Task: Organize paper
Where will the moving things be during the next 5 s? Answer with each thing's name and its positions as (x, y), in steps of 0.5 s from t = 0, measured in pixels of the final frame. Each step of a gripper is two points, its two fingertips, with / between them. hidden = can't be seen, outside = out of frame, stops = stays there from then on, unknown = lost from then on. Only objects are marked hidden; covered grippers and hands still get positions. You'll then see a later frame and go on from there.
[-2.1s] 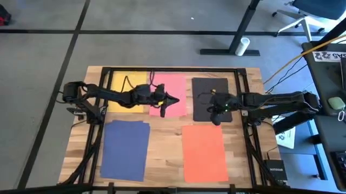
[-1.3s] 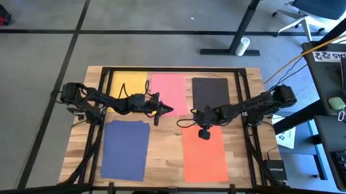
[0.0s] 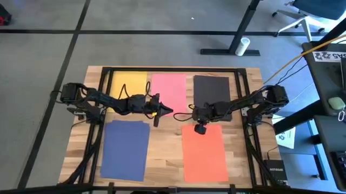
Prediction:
blue paper stack: (125, 150) (125, 150) (125, 150) (125, 150) (139, 148) (142, 143) (142, 143) (143, 146) (143, 150) stops
left gripper: (174, 111)/(174, 110) (172, 113)/(172, 112) (149, 128)/(149, 126) (130, 139)/(130, 137) (140, 137)/(141, 135) (138, 135)/(139, 133) (137, 136)/(138, 135) (137, 140)/(138, 139) (134, 145)/(134, 143) (129, 146)/(128, 143) (127, 146)/(125, 141)
right gripper: (200, 114)/(200, 116) (200, 114)/(200, 116) (191, 117)/(192, 119) (183, 120)/(183, 122) (182, 120)/(183, 122) (182, 120)/(183, 122) (181, 120)/(182, 122) (181, 120)/(181, 122) (180, 121)/(181, 124) (178, 123)/(179, 127) (174, 125)/(175, 129)

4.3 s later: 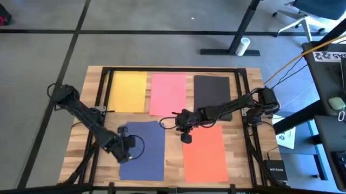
left gripper: (130, 147)/(129, 144) (128, 146)/(126, 142) (125, 146)/(124, 140) (123, 145)/(121, 138) (125, 145)/(123, 138) (126, 144)/(124, 137) (126, 144)/(124, 137) (126, 146)/(124, 139) (125, 149)/(123, 143) (127, 158)/(126, 153) (128, 166)/(128, 161)
right gripper: (180, 122)/(181, 126) (176, 124)/(177, 128) (171, 126)/(173, 131) (167, 128)/(169, 133) (167, 127)/(168, 132) (167, 127)/(168, 132) (167, 127)/(168, 132) (167, 126)/(168, 132) (167, 126)/(169, 132) (165, 121)/(166, 126) (160, 118)/(161, 122)

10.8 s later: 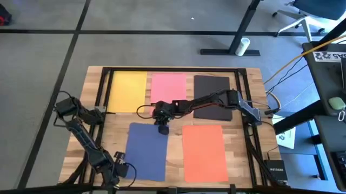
left gripper: (124, 176)/(124, 169) (125, 175)/(125, 169) (125, 174)/(125, 168) (122, 171)/(122, 163) (123, 171)/(123, 163) (122, 171)/(122, 163) (123, 171)/(123, 163) (124, 172)/(124, 164) (124, 172)/(124, 164) (124, 171)/(124, 163) (125, 164)/(124, 155)
right gripper: (158, 119)/(159, 124) (159, 119)/(160, 124) (160, 118)/(161, 123) (162, 115)/(163, 121) (168, 137)/(171, 145) (162, 145)/(165, 155) (165, 152)/(168, 162) stops

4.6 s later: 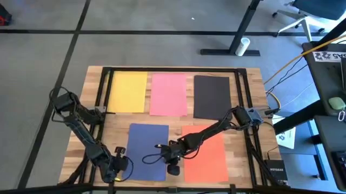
left gripper: (124, 171)/(124, 163) (125, 163)/(124, 153) (126, 154)/(124, 144) (129, 146)/(125, 136) (132, 142)/(128, 133) stops
right gripper: (163, 153)/(166, 163) (165, 150)/(167, 160) (166, 148)/(168, 158) (165, 133)/(167, 143) (165, 127)/(166, 136) (165, 126)/(166, 136) (165, 126)/(166, 136) (165, 126)/(166, 136) (165, 126)/(166, 136) (165, 126)/(167, 136) (168, 128)/(169, 137)

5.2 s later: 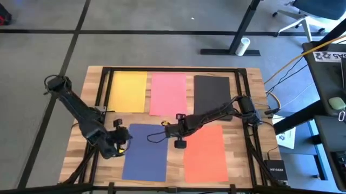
left gripper: (131, 141)/(131, 136) (139, 140)/(139, 138) (156, 121)/(156, 119) (167, 109)/(167, 108) (173, 103)/(174, 101) (176, 99)/(176, 98) (176, 99)/(177, 98) (176, 99)/(176, 97) (175, 97)/(175, 96) (177, 96)/(178, 94) (185, 95)/(186, 93)
right gripper: (169, 130)/(171, 138) (176, 138)/(178, 144) (197, 121)/(198, 124) (207, 111)/(208, 113) (205, 104)/(205, 106) (203, 102)/(204, 104) (203, 102)/(203, 104) (203, 102)/(203, 104) (203, 102)/(203, 104) (206, 100)/(207, 102) (213, 95)/(214, 97)

